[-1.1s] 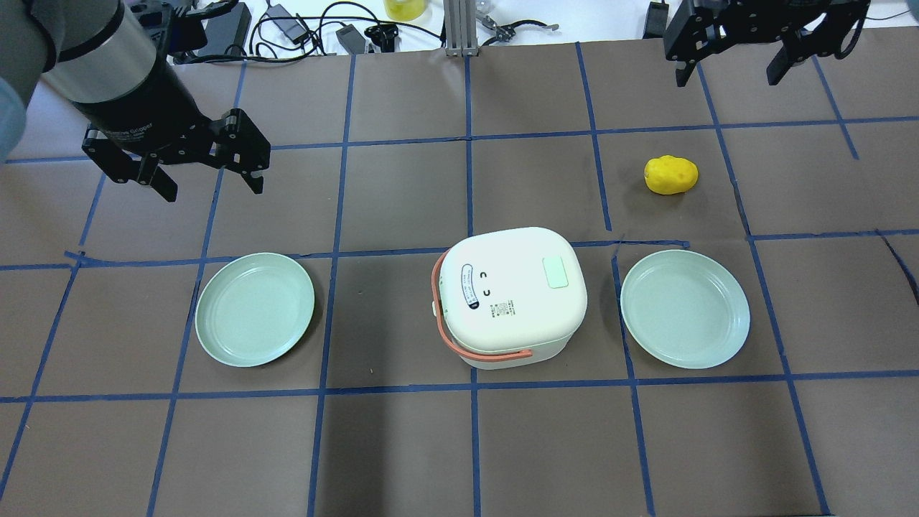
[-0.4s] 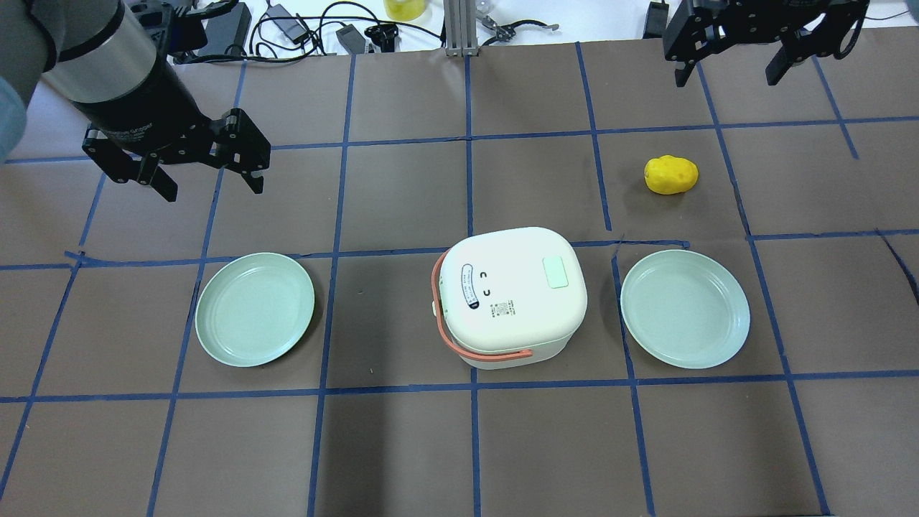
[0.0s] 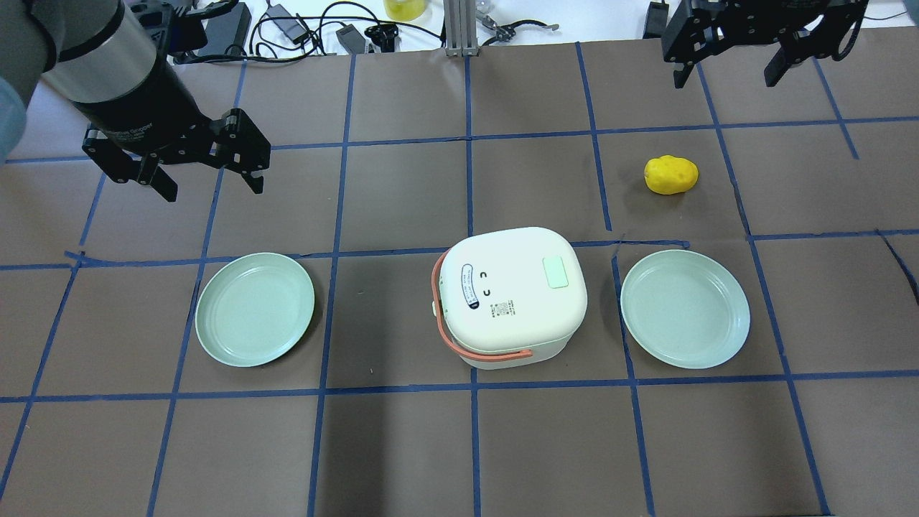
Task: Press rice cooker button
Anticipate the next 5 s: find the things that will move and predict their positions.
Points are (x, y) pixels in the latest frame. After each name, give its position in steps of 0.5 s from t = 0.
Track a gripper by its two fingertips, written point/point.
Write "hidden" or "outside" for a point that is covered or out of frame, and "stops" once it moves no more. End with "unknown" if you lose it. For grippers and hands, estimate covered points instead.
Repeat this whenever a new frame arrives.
white rice cooker lid: (513, 287) (513, 287) (513, 287) (513, 287) (513, 287) (513, 287) (514, 286) (513, 285) (490, 271) (452, 269) (452, 269)
robot's right gripper: (681, 81)/(766, 79) (669, 99)/(737, 100) (635, 167)/(643, 167) (598, 219)/(598, 219) (571, 265)/(572, 265) (557, 282)/(558, 282) (555, 280)/(555, 280) (545, 251)/(569, 251) (578, 158)/(651, 165) (664, 102)/(745, 104) (675, 83)/(758, 83)

